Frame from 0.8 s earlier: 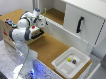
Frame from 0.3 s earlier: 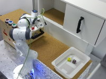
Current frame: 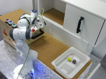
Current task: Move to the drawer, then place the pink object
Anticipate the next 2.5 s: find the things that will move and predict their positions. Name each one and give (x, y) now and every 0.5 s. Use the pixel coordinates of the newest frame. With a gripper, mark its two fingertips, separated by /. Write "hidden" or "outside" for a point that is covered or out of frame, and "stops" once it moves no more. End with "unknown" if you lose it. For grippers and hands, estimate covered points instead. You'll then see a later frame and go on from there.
gripper: (34, 26)/(31, 27) (35, 23)/(30, 25) (37, 21)/(31, 23) (44, 23)/(38, 24) (53, 30)/(47, 29) (60, 39)/(55, 37)

